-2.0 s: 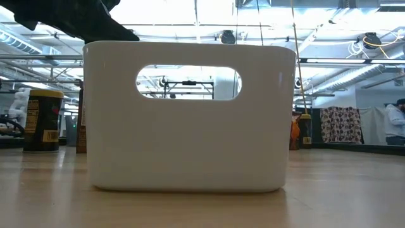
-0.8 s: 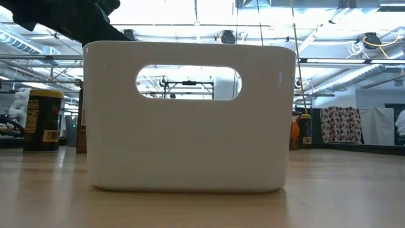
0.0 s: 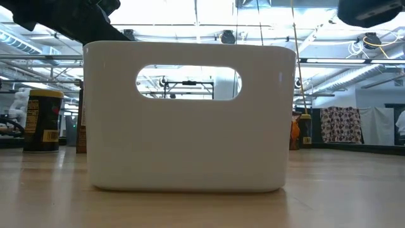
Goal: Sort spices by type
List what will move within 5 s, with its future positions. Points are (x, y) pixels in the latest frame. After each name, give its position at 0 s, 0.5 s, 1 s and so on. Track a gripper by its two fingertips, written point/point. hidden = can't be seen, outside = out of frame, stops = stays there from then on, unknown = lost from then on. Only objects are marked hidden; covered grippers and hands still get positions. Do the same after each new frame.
robot's right gripper: outside outside outside outside outside outside outside outside outside outside/(404, 137) outside

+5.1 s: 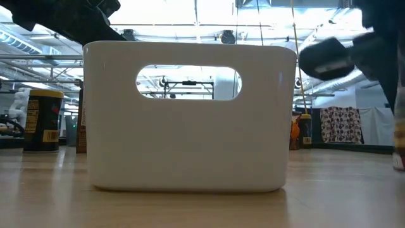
white plastic bin: (189, 117) (189, 117) (189, 116) (189, 116) (189, 116) (192, 116) (194, 117) (198, 117) (202, 118) stops
taco seasoning packet: (401, 120) (305, 32) (237, 45) (190, 80) (196, 98) (197, 105) (197, 109) (198, 112) (200, 115) stops
robot's left gripper: (145, 60)/(135, 50) (145, 60)/(135, 50) (145, 60)/(135, 50) (145, 61)/(135, 51) (145, 61)/(135, 52) (145, 61)/(135, 52) (145, 61)/(135, 52) (145, 61)/(135, 52) (145, 61)/(135, 52) (146, 51)/(137, 36) (116, 58)/(124, 37)
robot's right gripper: outside (327, 32)/(318, 33) (212, 29)/(208, 29) (192, 105)/(188, 104) (205, 114)/(203, 114) (208, 115)/(207, 116) (213, 117)/(211, 118) (213, 110)/(208, 115) (208, 56)/(203, 66) (226, 53)/(219, 59) (228, 40)/(227, 43)

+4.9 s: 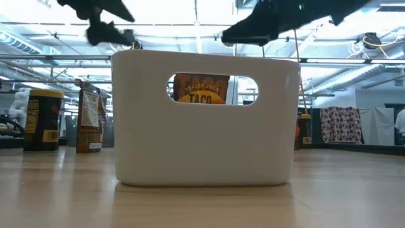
taco seasoning packet: (90, 118) (90, 118) (90, 118) (90, 118) (90, 118) (94, 116) (118, 82) (161, 19) (186, 15) (192, 50) (198, 85)
robot's left gripper: (131, 45)/(133, 22) (95, 82)/(113, 70) (90, 97)/(106, 90) (91, 103)/(105, 99) (94, 102)/(102, 100) (102, 100)/(102, 100) (121, 70)/(122, 70) outside outside (191, 23)/(191, 23) (195, 58)/(195, 58)
robot's right gripper: (224, 34)/(223, 38) (229, 50)/(229, 52) stops

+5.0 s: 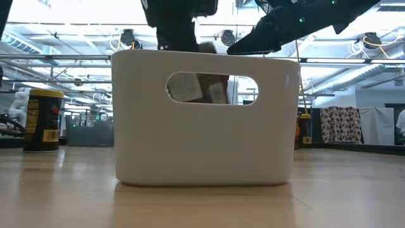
taco seasoning packet: (198, 85) (197, 108) (200, 113) stops
robot's left gripper: (195, 58)/(195, 58) (199, 76)/(199, 75) (200, 74)/(199, 71) (194, 76)/(192, 60) (177, 20)/outside (130, 13)/outside (126, 42)/(116, 32) (121, 34)/(111, 25) (115, 30)/(104, 21) stops
robot's right gripper: (229, 49)/(229, 52) (229, 50)/(229, 52) (230, 51)/(229, 53) (230, 51)/(229, 53) (230, 52)/(229, 54) (231, 58)/(233, 59) (259, 75)/(266, 74) (280, 89)/(284, 89) (285, 110)/(289, 110) (287, 135)/(290, 135) (289, 136)/(289, 136)

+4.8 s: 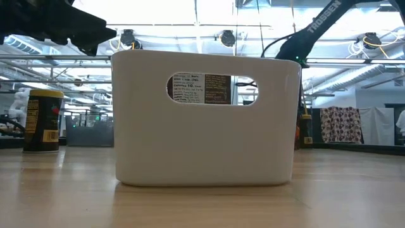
taco seasoning packet: (292, 131) hidden hidden hidden hidden (265, 77) (262, 76) (258, 73) (254, 71) (251, 67) (246, 63)
robot's left gripper: (115, 31)/(104, 22) (115, 31)/(104, 21) (116, 11)/outside outside (203, 28)/(202, 17) (234, 42)/(241, 27) (249, 44)/(258, 29) (254, 44)/(260, 27) (254, 44)/(260, 26) (255, 42)/(258, 33) (255, 42)/(255, 42)
robot's right gripper: (290, 139)/(291, 138) (286, 129)/(287, 129) (276, 111)/(276, 111) (277, 104)/(277, 105) (280, 94)/(279, 95) (272, 88)/(271, 88) (269, 86)/(269, 87) (265, 84)/(265, 85) (257, 80)/(257, 80) stops

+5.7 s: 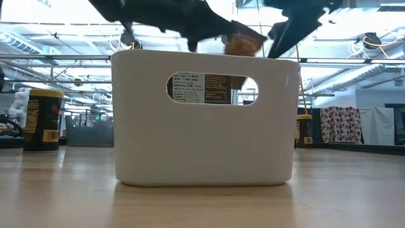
taco seasoning packet: (239, 56) (214, 33) (190, 10) (193, 25) (210, 86) (203, 106) (201, 112) stops
robot's left gripper: (237, 26)/(237, 26) outside outside outside (204, 35)/(204, 35) (201, 57)/(201, 56) (200, 68)/(200, 56) (181, 11)/outside outside outside outside
robot's right gripper: (278, 53)/(271, 59) (283, 43)/(279, 52) (275, 36)/(271, 46) (274, 34)/(271, 45) (272, 43)/(268, 52) (269, 47)/(266, 56) stops

